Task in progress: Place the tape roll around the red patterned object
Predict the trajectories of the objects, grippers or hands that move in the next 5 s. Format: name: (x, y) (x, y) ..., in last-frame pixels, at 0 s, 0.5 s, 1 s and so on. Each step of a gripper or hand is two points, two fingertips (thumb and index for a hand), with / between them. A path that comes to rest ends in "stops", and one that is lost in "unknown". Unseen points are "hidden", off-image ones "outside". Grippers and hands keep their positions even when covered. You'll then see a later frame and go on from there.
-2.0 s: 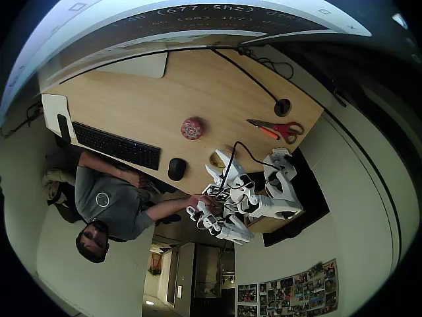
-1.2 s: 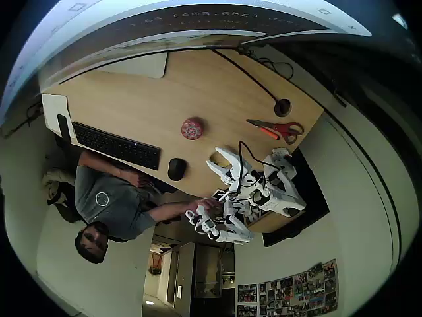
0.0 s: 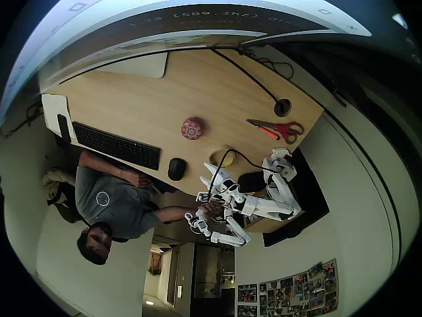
beige masking tape roll: (222, 157) (222, 157) (222, 157) (222, 157) (222, 157) (220, 159) (216, 162) (215, 162) (216, 164) (211, 169) (211, 162)
white robot gripper: (200, 177)/(204, 163) (208, 173)/(216, 159) (214, 166)/(224, 154) (216, 159)/(228, 148) (216, 156)/(228, 145) (217, 162)/(229, 152) (216, 164)/(227, 156) (220, 161)/(226, 156) (223, 160)/(227, 156) (218, 164)/(222, 159) (219, 158)/(223, 152)
human hand on the right: (202, 214)/(210, 210) (206, 213)/(216, 209) (208, 212)/(218, 209) (209, 210)/(218, 207) (210, 209)/(219, 207) (210, 212)/(220, 209) (211, 212)/(220, 210) (211, 213)/(220, 211) (210, 213)/(220, 211) (207, 214)/(217, 212) (203, 215)/(213, 213)

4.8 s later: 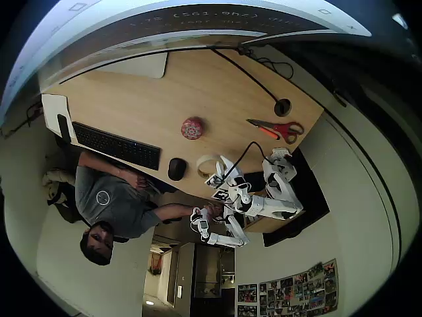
beige masking tape roll: (210, 166) (212, 157) (211, 147) (208, 141) (204, 137) (199, 135) (193, 132) (191, 130) (192, 126) stops
white robot gripper: (218, 162)/(221, 156) (222, 152)/(226, 146) (221, 142)/(225, 137) (218, 137)/(222, 132) (214, 135)/(218, 129) (209, 132)/(213, 127) (201, 129)/(206, 124) (197, 130)/(203, 125) (194, 134)/(203, 126) (194, 144)/(208, 134) (202, 161)/(217, 149)
human hand on the right: (204, 214)/(214, 212) (201, 216)/(211, 215) (197, 214)/(208, 213) (193, 214)/(204, 212) (190, 214)/(200, 212) (185, 213)/(196, 212) (181, 211)/(191, 211) (179, 211)/(189, 210) (180, 212)/(191, 212) (186, 220)/(198, 220) (195, 219)/(207, 217)

